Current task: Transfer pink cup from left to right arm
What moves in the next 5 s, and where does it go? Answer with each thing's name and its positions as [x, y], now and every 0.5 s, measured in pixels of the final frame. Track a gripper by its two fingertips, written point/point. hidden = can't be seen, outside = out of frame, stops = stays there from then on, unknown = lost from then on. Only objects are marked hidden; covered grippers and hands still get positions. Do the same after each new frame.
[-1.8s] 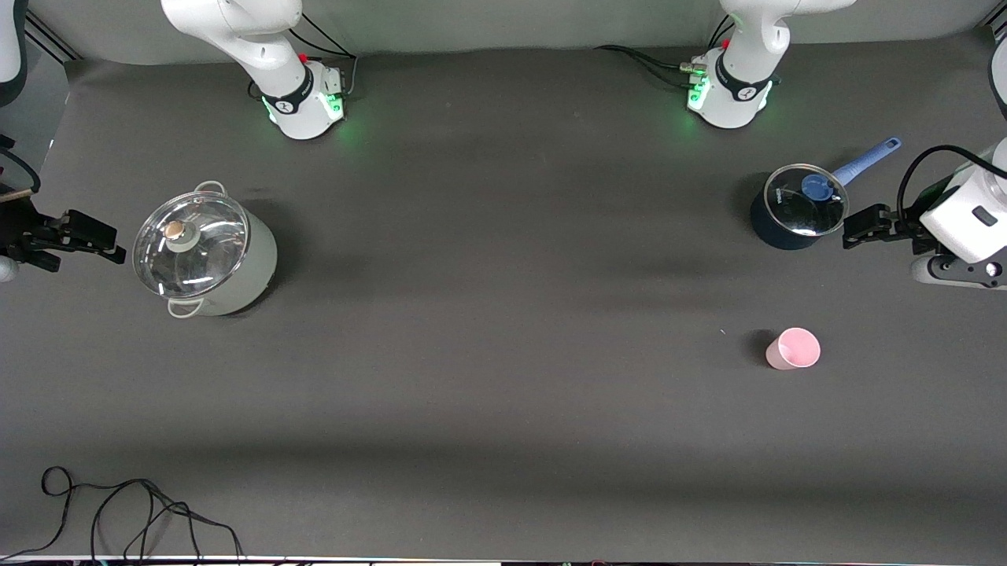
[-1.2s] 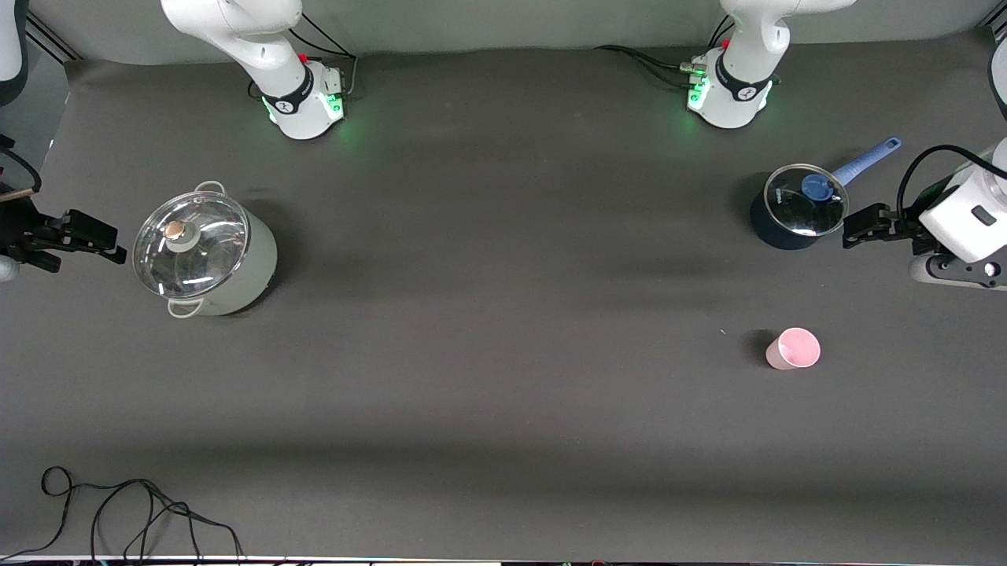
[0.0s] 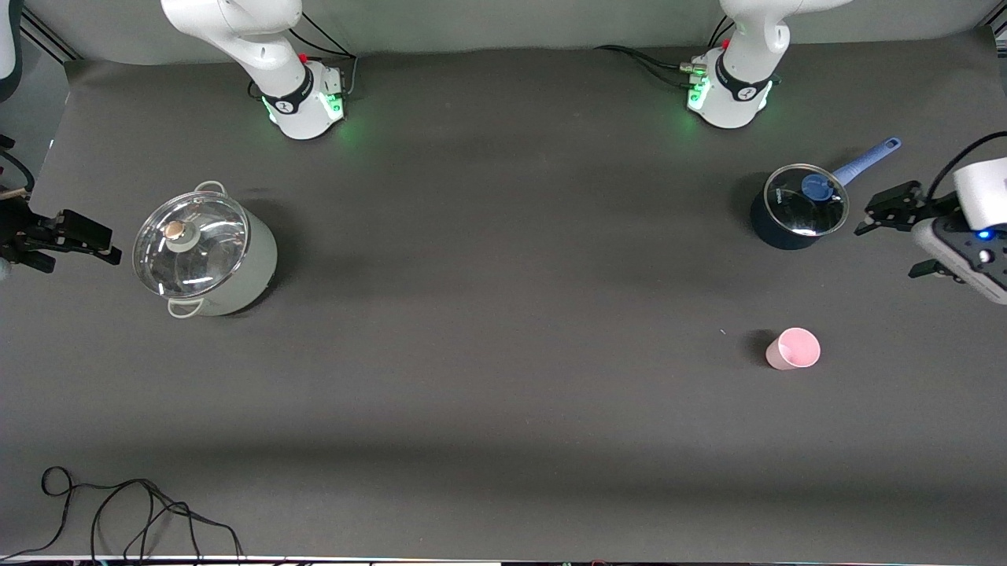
robot's left gripper: [861, 232]/[910, 272] [899, 246]/[931, 302] [928, 257]/[949, 314] [907, 281]/[922, 333] [865, 300]/[878, 345] [837, 313]/[852, 354] [811, 316]/[824, 357] [795, 323]/[808, 363] [780, 331]/[794, 372] [770, 335]/[783, 376] [764, 345]/[774, 372]

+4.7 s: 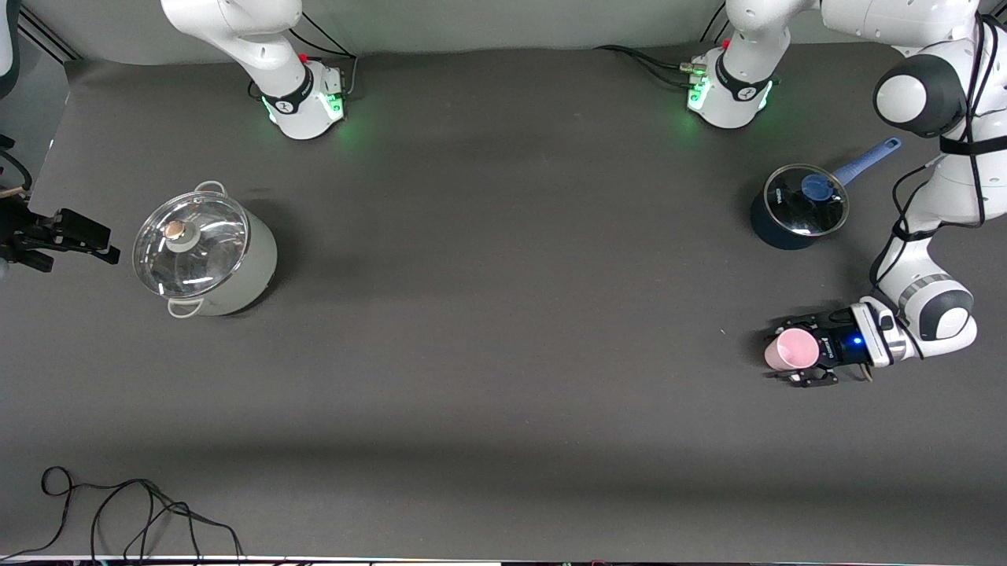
pink cup: [791, 349] [779, 354] [722, 370] [635, 379] [549, 363] [464, 348] [400, 328] [374, 300] [359, 284] stops
robot's left gripper: [767, 339]/[778, 376] [758, 347]/[768, 374] [698, 361]/[706, 391] [604, 390]/[612, 423] [524, 396]/[537, 431] [440, 371]/[458, 405] [372, 319]/[390, 353] [341, 283]/[358, 316] [341, 285]/[359, 319] [341, 286]/[359, 319] [347, 294]/[365, 326]
robot's right gripper: [54, 266]/[115, 259] [54, 266]/[115, 258] [54, 266]/[115, 259] [54, 265]/[115, 259] [61, 253]/[114, 265] [77, 242]/[115, 274] [81, 242]/[119, 274] [132, 225]/[174, 256] [215, 215]/[255, 249] [270, 201]/[313, 235] [291, 220]/[335, 255]

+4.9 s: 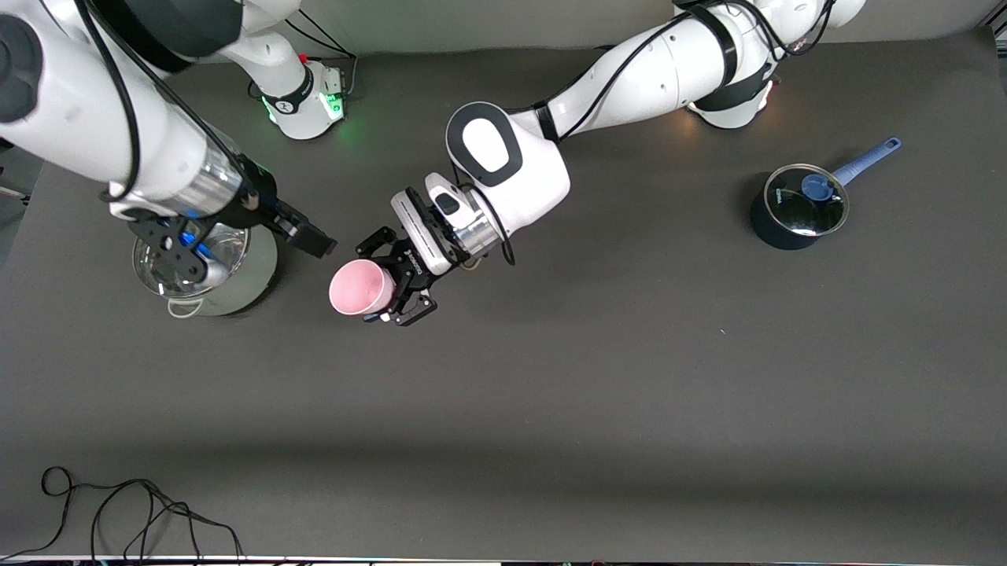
pink cup: [362, 288] [366, 294] [363, 289] [360, 288] [359, 286] [359, 286] [362, 290] [285, 333] [153, 370] [85, 363] [150, 389]
robot's left gripper: [344, 290]/[362, 323] [349, 296]/[366, 328] [346, 293]/[364, 325] [344, 291]/[361, 323] [342, 290]/[359, 322] [342, 290]/[359, 322] [345, 285]/[371, 334] [351, 300]/[377, 350] [401, 338]/[418, 395] [465, 329]/[466, 388] [522, 279]/[516, 340]
robot's right gripper: [287, 213]/[331, 248] [299, 241]/[341, 276] [309, 258]/[350, 293] [316, 259]/[355, 293] [335, 273]/[346, 282] [340, 277]/[341, 278] [341, 276]/[342, 277] [287, 310]/[288, 311] [127, 359]/[128, 359] [47, 356]/[48, 356] [131, 391]/[133, 391]

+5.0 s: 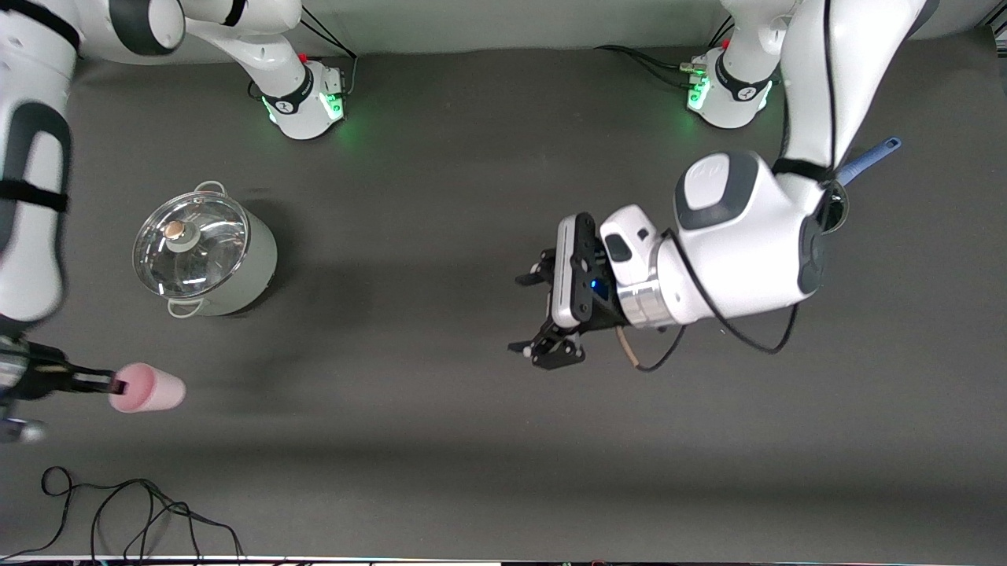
pink cup: [146, 388] [182, 399] [201, 404] stops
robot's left gripper: [518, 283]/[512, 344] [550, 245]/[559, 306] [570, 213]/[615, 260] [623, 235]/[681, 259] [748, 267]/[815, 277] [833, 281]/[903, 280] [856, 279]/[923, 275] [849, 278]/[916, 275] [839, 271]/[904, 266] [847, 272]/[912, 272] [838, 260]/[900, 266]
robot's right gripper: [123, 388]/[124, 388] [175, 407]/[176, 407] [178, 406]/[180, 406] [175, 408]/[185, 407] [147, 400]/[188, 395] [78, 344]/[130, 336] [59, 272]/[112, 266] [78, 255]/[133, 252] [64, 254]/[121, 252] stops

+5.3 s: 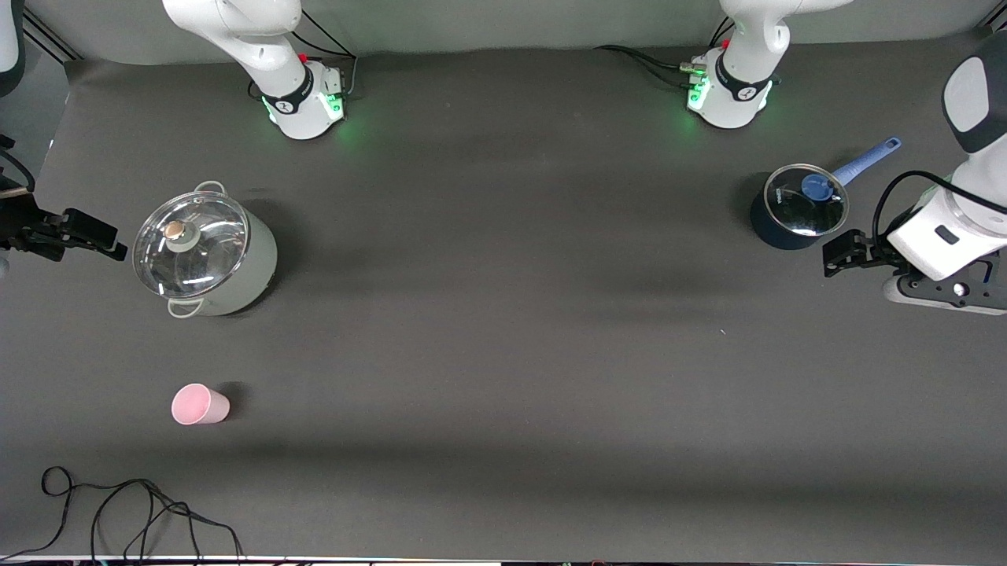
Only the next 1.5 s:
robot's left gripper: [829, 272]/[892, 280] [835, 281]/[902, 291] [831, 259]/[898, 271] [832, 251]/[900, 264]

